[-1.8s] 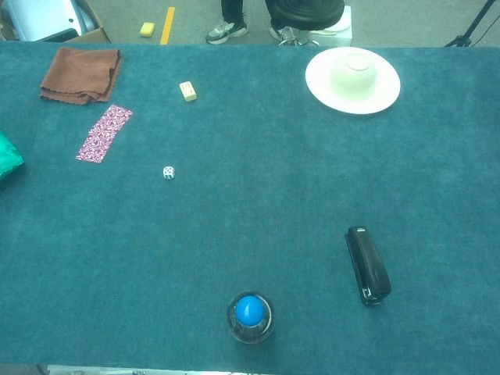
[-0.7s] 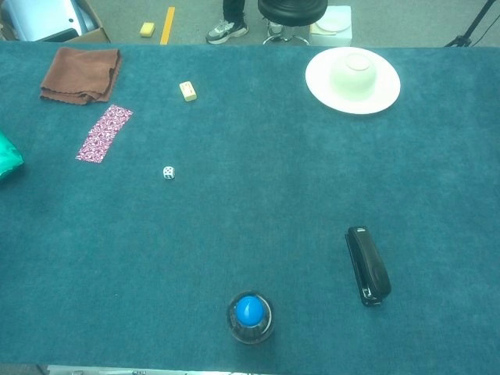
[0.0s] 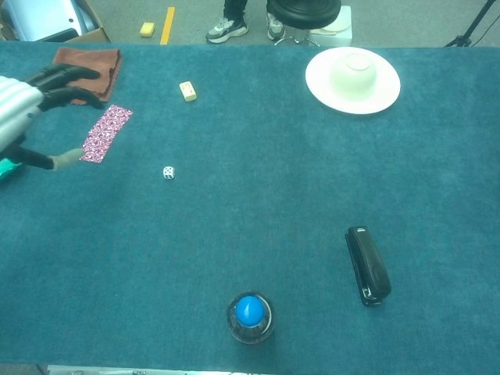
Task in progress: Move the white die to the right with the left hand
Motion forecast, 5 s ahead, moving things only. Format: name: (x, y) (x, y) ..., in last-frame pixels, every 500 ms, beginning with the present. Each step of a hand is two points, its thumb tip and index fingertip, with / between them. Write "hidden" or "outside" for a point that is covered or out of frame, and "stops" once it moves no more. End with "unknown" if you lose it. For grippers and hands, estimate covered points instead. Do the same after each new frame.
left robot hand: (81, 152)/(102, 106) (134, 155)/(152, 124) (161, 166)/(169, 148) (177, 167)/(185, 152) (174, 163)/(185, 148) (166, 165)/(176, 151) (161, 172)/(172, 157) (176, 181)/(181, 161) (171, 170)/(180, 149) (172, 174)/(180, 154) (171, 176)/(179, 158)
right robot hand: outside outside outside outside (493, 96)/(498, 52) (492, 100)/(498, 55) (490, 103)/(498, 58) (491, 107)/(498, 62) (495, 109)/(498, 63) stops

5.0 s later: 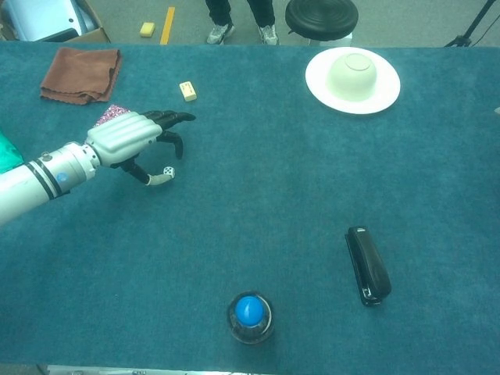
white die: (169, 173) (169, 173) (169, 173) (167, 169) (157, 154) (137, 136) (139, 170) (204, 186) (248, 171) stops
left robot hand: (171, 176)/(179, 158) (168, 178)/(175, 163) (166, 179)/(173, 167) (165, 175)/(171, 163) (155, 160)/(160, 148) (135, 143)/(139, 129) (101, 122)/(110, 84) (95, 126)/(110, 80) (99, 126)/(114, 87) (68, 79)/(73, 37) outside

